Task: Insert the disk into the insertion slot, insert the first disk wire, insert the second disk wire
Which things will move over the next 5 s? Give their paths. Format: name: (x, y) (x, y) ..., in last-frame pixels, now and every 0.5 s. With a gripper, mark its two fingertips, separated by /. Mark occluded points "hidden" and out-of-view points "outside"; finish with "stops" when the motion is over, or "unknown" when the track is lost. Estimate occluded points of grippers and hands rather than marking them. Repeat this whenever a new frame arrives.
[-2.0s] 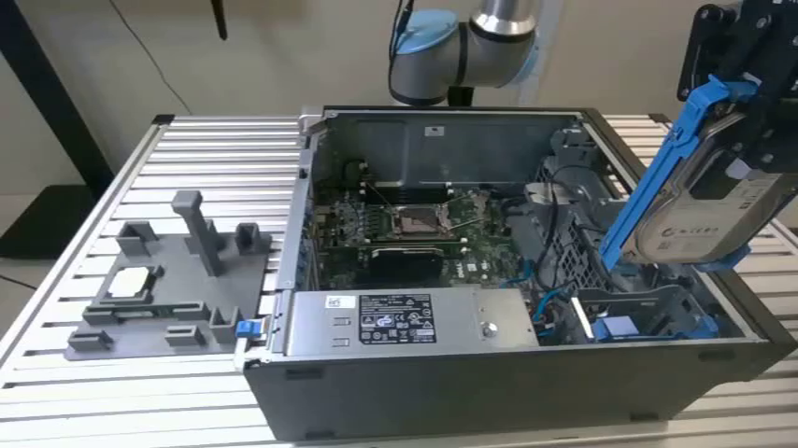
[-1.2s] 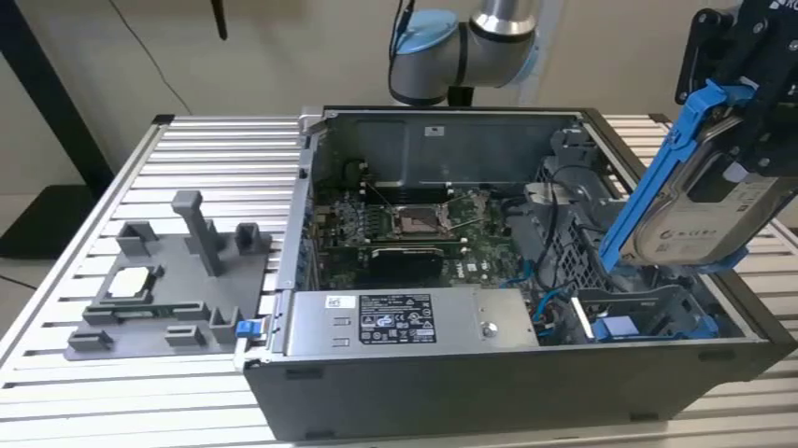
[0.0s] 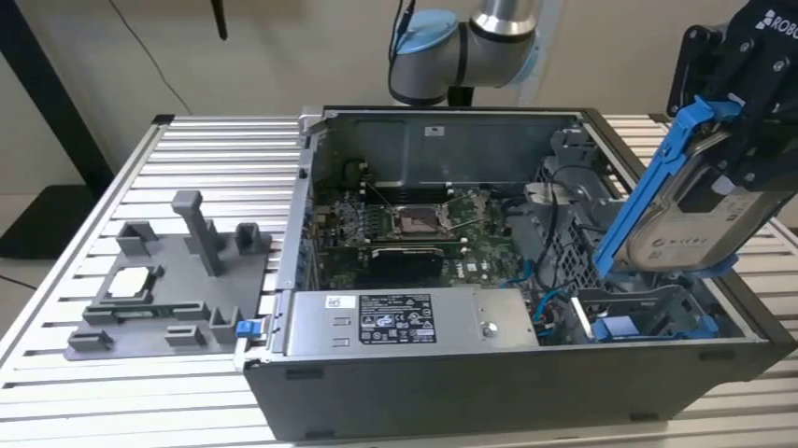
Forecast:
hard disk in blue caddy: (708, 195) (706, 200) (704, 204) (702, 207) (702, 208) (701, 212) (699, 217) (697, 222) (694, 226) (693, 230) (691, 233)
gripper: (682, 196)/(682, 196) (678, 201)/(678, 201) (675, 205)/(675, 205) (674, 208)/(674, 208) (673, 209)/(673, 209) (672, 212)/(672, 212) (670, 218)/(670, 218) (669, 222)/(669, 222) (667, 226)/(667, 226) (665, 229)/(665, 229) (665, 232)/(665, 232)

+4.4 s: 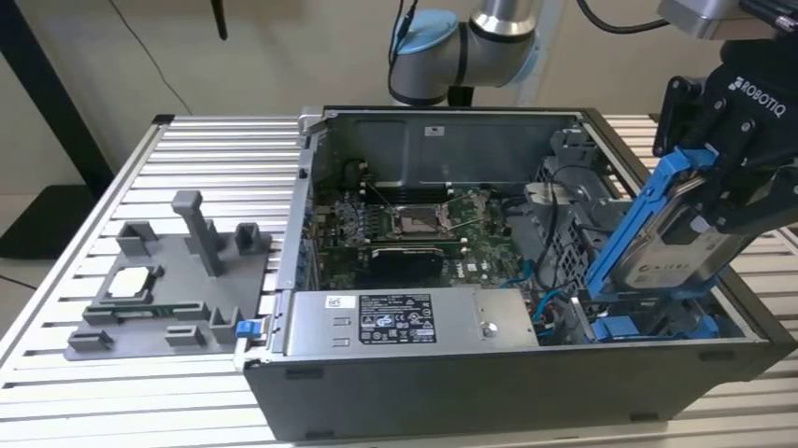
hard disk in blue caddy: (693, 229) (692, 232) (690, 235) (687, 238) (685, 241) (683, 244) (681, 245) (681, 248) (680, 251) (676, 258) (671, 264)
gripper: (665, 229)/(665, 229) (665, 232)/(665, 232) (664, 236)/(664, 236) (661, 240)/(661, 240) (659, 244)/(659, 244) (657, 246)/(657, 246) (655, 245)/(655, 245) (656, 248)/(656, 248) (655, 251)/(655, 251) (650, 258)/(650, 258) (645, 265)/(645, 265)

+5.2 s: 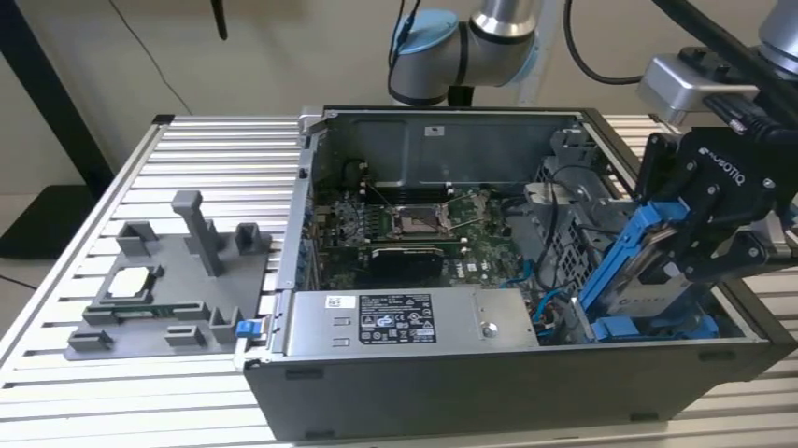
hard disk in blue caddy: (670, 268) (666, 272) (661, 279) (653, 290) (646, 301) (639, 312) (635, 319) stops
gripper: (643, 268)/(643, 268) (638, 274)/(638, 274) (637, 277)/(637, 277) (622, 231)/(672, 310) (625, 227)/(676, 306) (629, 220)/(681, 299) (630, 215)/(682, 293) (633, 208)/(683, 285) (627, 201)/(674, 275) stops

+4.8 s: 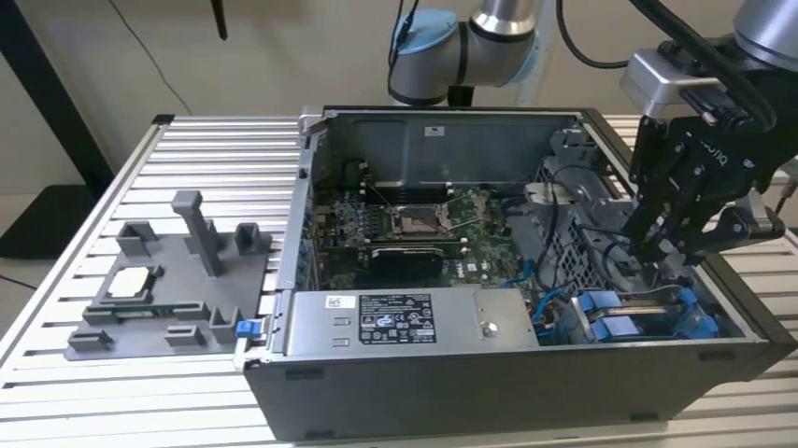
gripper: (625, 202)/(674, 275) (623, 202)/(675, 275) (623, 202)/(679, 275) (642, 246)/(642, 246) (642, 246)/(642, 246) (642, 246)/(642, 246) (642, 247)/(642, 247) (642, 247)/(642, 247) (644, 248)/(644, 248) (649, 250)/(649, 250) (651, 256)/(651, 256)

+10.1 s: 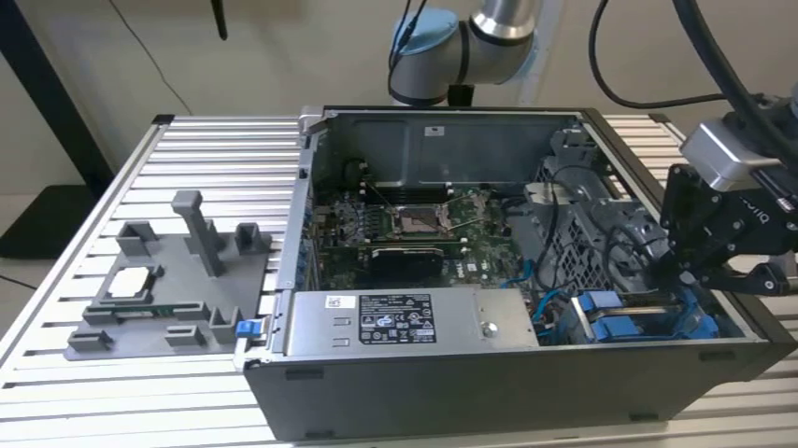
gripper: (662, 278)/(662, 278) (663, 283)/(663, 283) (664, 283)/(664, 283) (664, 284)/(664, 284) (664, 285)/(664, 285) (665, 285)/(665, 285) (664, 286)/(664, 286) (663, 287)/(663, 287) (661, 290)/(661, 290) (647, 247)/(692, 327) (652, 240)/(699, 320)

